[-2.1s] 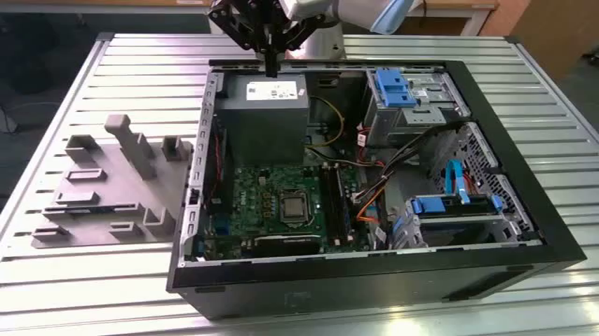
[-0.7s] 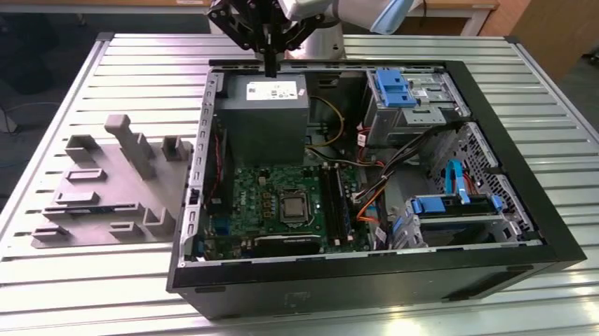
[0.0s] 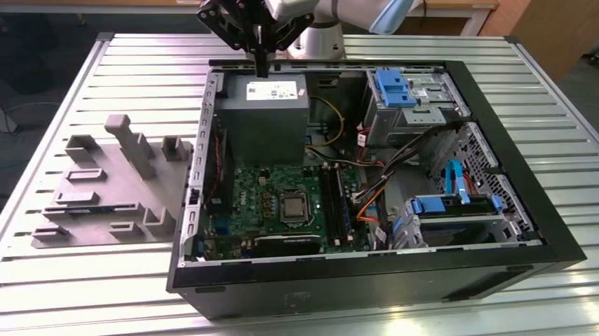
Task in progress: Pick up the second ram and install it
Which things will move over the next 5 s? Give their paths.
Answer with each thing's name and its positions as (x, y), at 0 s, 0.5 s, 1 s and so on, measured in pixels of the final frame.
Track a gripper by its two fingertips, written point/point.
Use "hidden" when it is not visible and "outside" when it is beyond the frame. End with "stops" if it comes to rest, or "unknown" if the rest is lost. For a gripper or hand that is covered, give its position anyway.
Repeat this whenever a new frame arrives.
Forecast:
gripper: (265, 76)/(264, 76) (259, 76)/(259, 76) (254, 76)/(254, 76) (249, 76)/(249, 76) (242, 76)/(242, 76) (235, 76)/(234, 76) (227, 76)/(227, 76) (221, 76)/(221, 76) (216, 77)/(215, 77) (209, 77)/(209, 77) (202, 77)/(201, 77)

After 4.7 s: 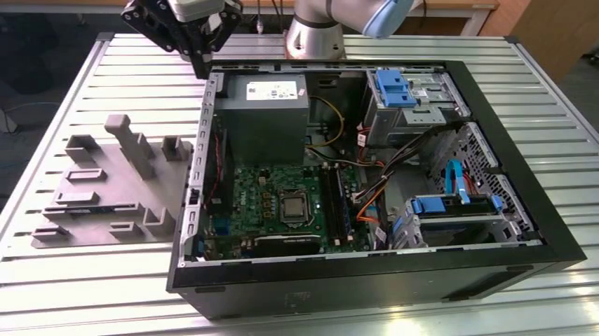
gripper: (206, 77)/(206, 77) (199, 77)/(199, 77) (191, 78)/(191, 78) (182, 79)/(181, 79) (169, 79)/(168, 79) (158, 80)/(157, 80) (150, 82)/(149, 82) (142, 84)/(142, 84) (136, 87)/(136, 87) (131, 89)/(131, 89) (126, 92)/(126, 92)

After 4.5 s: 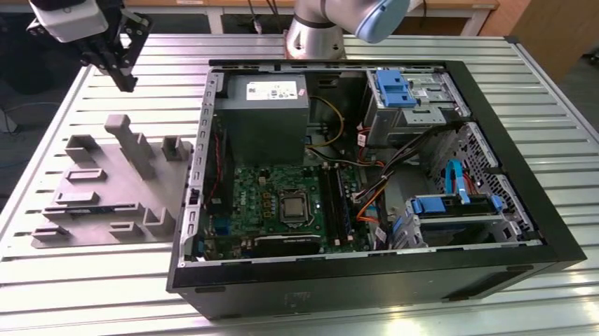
gripper: (131, 89)/(131, 89) (126, 92)/(126, 92) (123, 96)/(122, 96) (121, 101)/(121, 101) (118, 106)/(118, 106) (112, 110)/(111, 110) (105, 114)/(105, 114) (100, 117)/(99, 117) (95, 121)/(94, 121) (90, 124)/(89, 124) (85, 127)/(85, 127)

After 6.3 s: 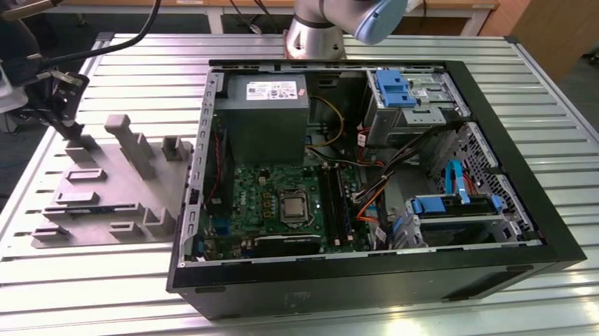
gripper: (77, 136)/(77, 136) (75, 140)/(75, 140) (73, 144)/(73, 144) (71, 147)/(71, 147) (70, 149)/(69, 149) stops

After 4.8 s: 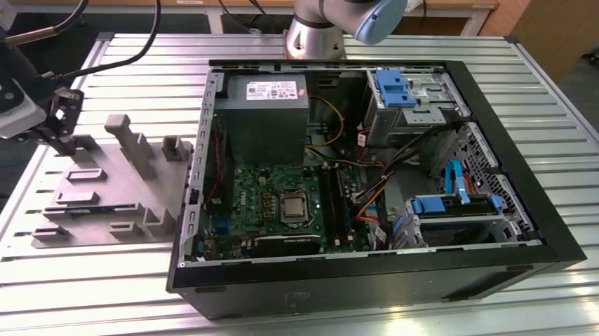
gripper: (72, 152)/(72, 152) (73, 153)/(73, 153) (74, 154)/(73, 155) (74, 156)/(74, 156) (75, 157)/(75, 157) (76, 158)/(75, 158) (76, 160)/(76, 160) (77, 161)/(76, 161) stops

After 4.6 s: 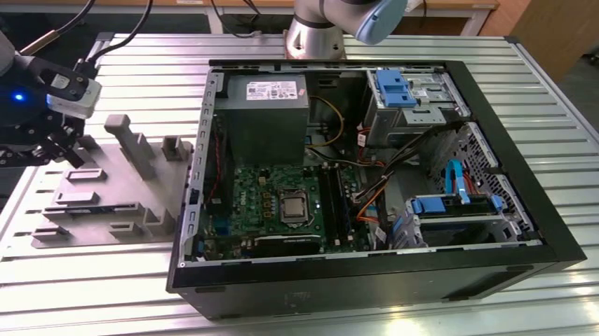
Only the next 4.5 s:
gripper: (78, 164)/(77, 164) (78, 166)/(78, 166) (78, 167)/(78, 167) (79, 169)/(79, 169) (79, 170)/(79, 171) (79, 171)/(79, 172) (79, 172)/(79, 172) (78, 173)/(78, 174) (77, 176)/(77, 176) (76, 180)/(76, 180)

